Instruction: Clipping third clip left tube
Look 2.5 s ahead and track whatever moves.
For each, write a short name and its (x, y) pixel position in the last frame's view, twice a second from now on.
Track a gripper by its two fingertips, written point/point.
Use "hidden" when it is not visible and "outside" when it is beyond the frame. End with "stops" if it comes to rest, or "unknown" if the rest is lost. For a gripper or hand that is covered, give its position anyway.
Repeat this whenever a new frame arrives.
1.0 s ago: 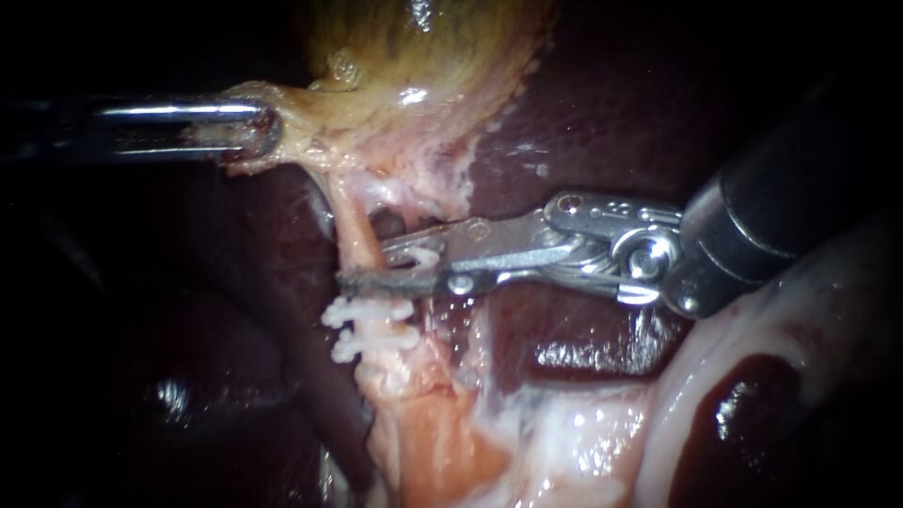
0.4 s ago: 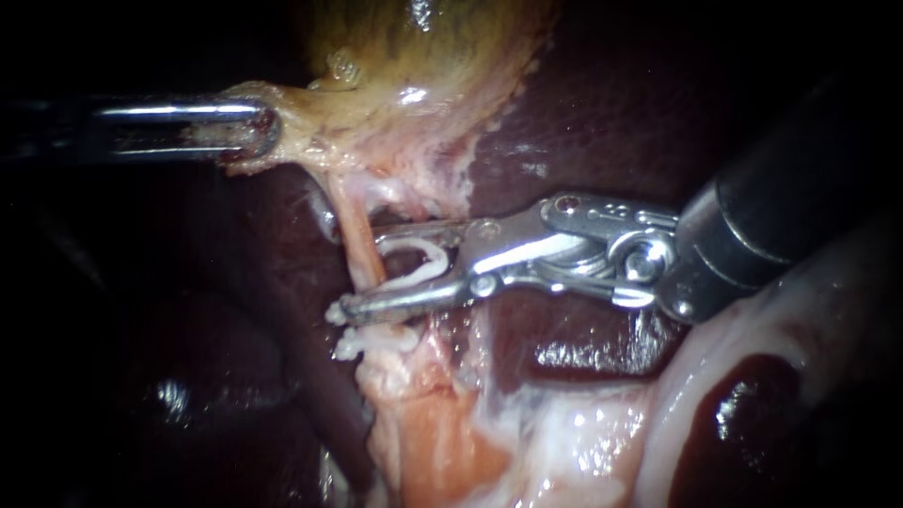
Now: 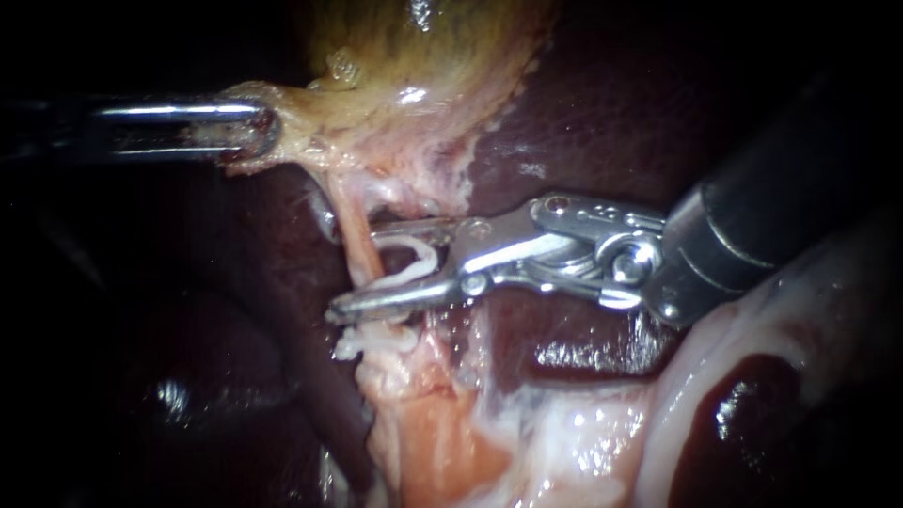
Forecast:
white surgical clip: (387, 267) (339, 257) (335, 249) (346, 228) (335, 226) (328, 229)
pinkish tissue tube: (364, 262) (360, 259) (358, 257) (358, 247) stops
right gripper: (329, 312)/(341, 234) (279, 300)/(297, 227) (268, 292)/(287, 217) (268, 270)/(289, 196) (257, 261)/(277, 200) (260, 252)/(267, 218)

